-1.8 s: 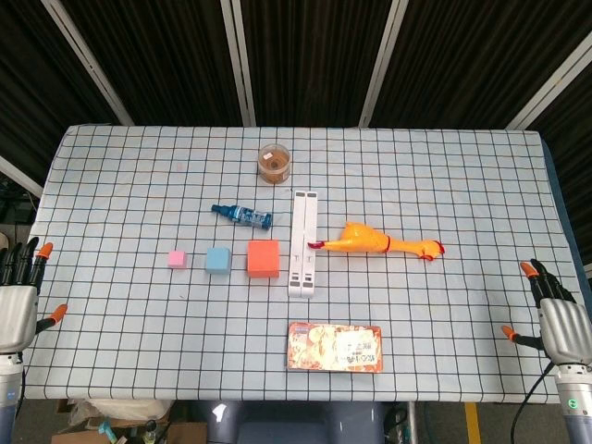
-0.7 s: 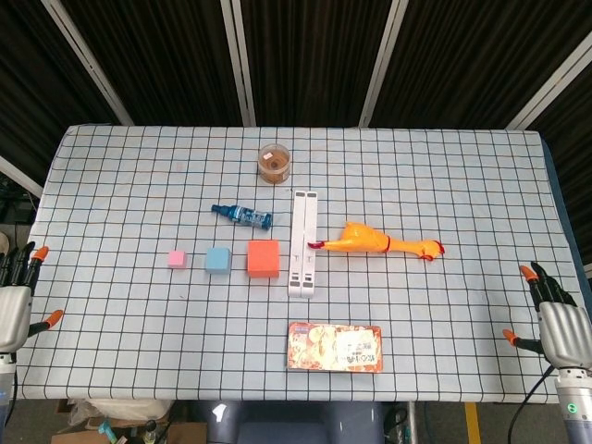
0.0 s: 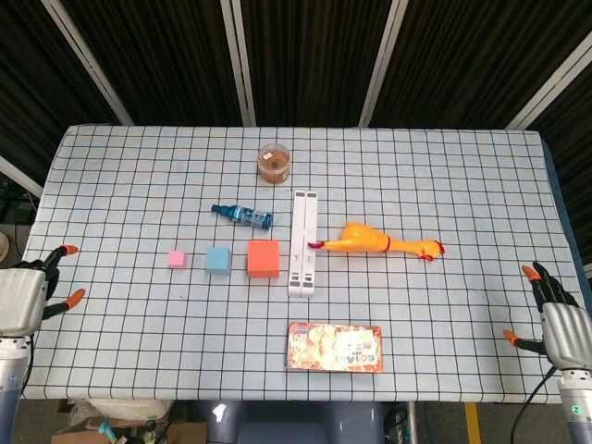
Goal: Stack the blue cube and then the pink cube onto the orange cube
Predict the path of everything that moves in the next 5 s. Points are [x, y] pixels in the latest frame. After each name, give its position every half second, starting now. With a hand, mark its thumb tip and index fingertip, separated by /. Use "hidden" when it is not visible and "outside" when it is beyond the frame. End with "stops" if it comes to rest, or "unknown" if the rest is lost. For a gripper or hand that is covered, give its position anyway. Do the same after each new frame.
left robot hand: [83, 291]/[77, 250] [108, 274]/[107, 224] [142, 267]/[143, 221] [162, 270]/[165, 229] [175, 274]/[179, 237] [189, 275]/[195, 237] [200, 277]/[208, 237] [212, 279]/[219, 239] [216, 278]/[223, 241] [216, 277]/[222, 242] [216, 273]/[221, 243]

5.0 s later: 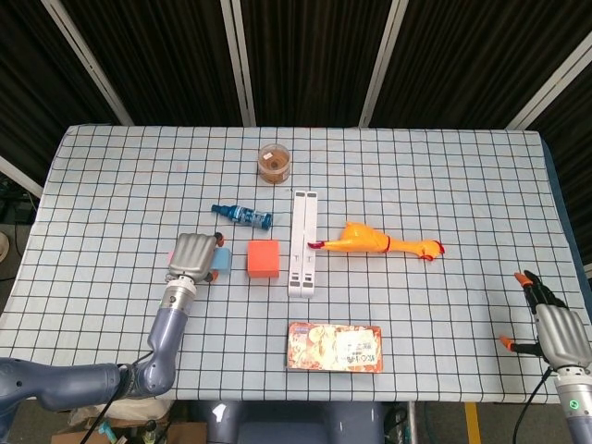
blue cube: [218, 261] [218, 259] [226, 256] [226, 249] [233, 244] [249, 246] [255, 248] stops
left robot hand: [216, 273]/[221, 243] [216, 271]/[220, 243] [222, 267]/[226, 240] [222, 262]/[226, 233] [230, 258]/[234, 228] [246, 260]/[251, 230] [252, 262]/[257, 232] stops

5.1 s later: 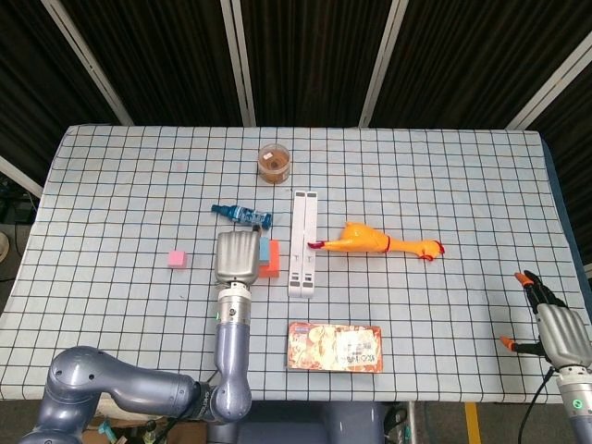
left robot hand: [253, 265]/[258, 236] [255, 265]/[260, 235] [255, 265]/[260, 235] [257, 267]/[261, 229] [252, 265]/[257, 224] [219, 259]/[220, 215] [174, 265]/[178, 227] [161, 270]/[165, 235] [164, 271]/[168, 240] [169, 272]/[172, 243] [172, 272]/[175, 244]

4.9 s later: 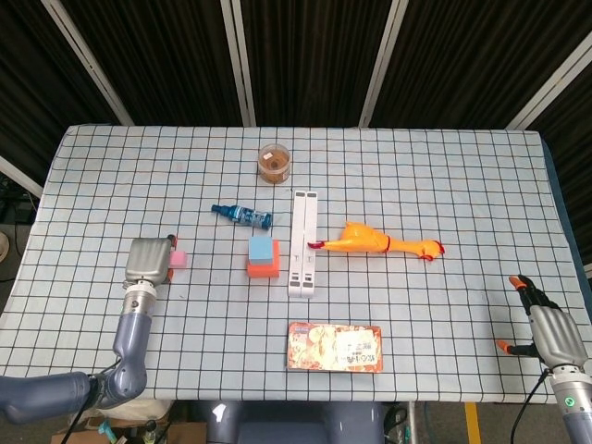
pink cube: [177, 260] [177, 260] [177, 260] [178, 262] [177, 264] [181, 260] [203, 251] [229, 244] [238, 242] stops
left robot hand: [172, 272]/[175, 243] [174, 273]/[178, 245] [174, 273]/[178, 248] [175, 273]/[178, 251] [175, 274]/[178, 253] [178, 269]/[180, 249] [201, 261]/[201, 239] [228, 255]/[227, 233] [237, 253]/[237, 229] stops

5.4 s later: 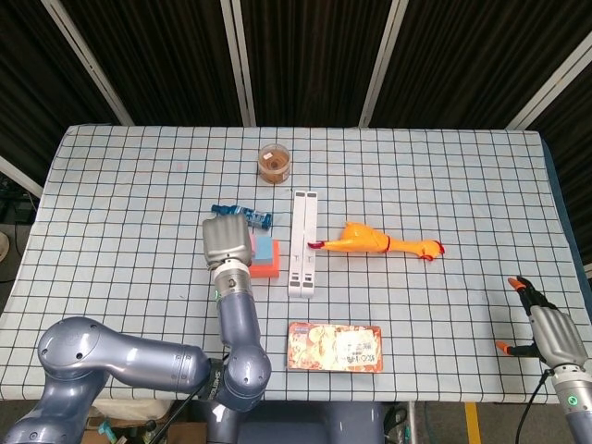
pink cube: [246, 243] [251, 241] [255, 243] stops
left robot hand: [245, 254]/[244, 231] [250, 253]/[249, 229] [254, 254]/[253, 231] [256, 255]/[255, 232] [257, 256]/[256, 232] [257, 256]/[256, 233] [254, 255]/[253, 232] [255, 255]/[255, 232] [256, 254]/[256, 230] [258, 254]/[260, 225] [258, 256]/[258, 221]

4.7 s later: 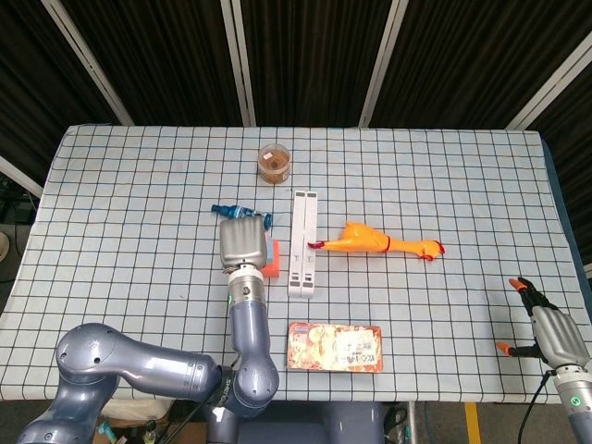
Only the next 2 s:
left robot hand: [260, 254]/[262, 222] [256, 257]/[255, 219] [250, 253]/[247, 206] [208, 243]/[206, 187] [182, 237]/[181, 176]

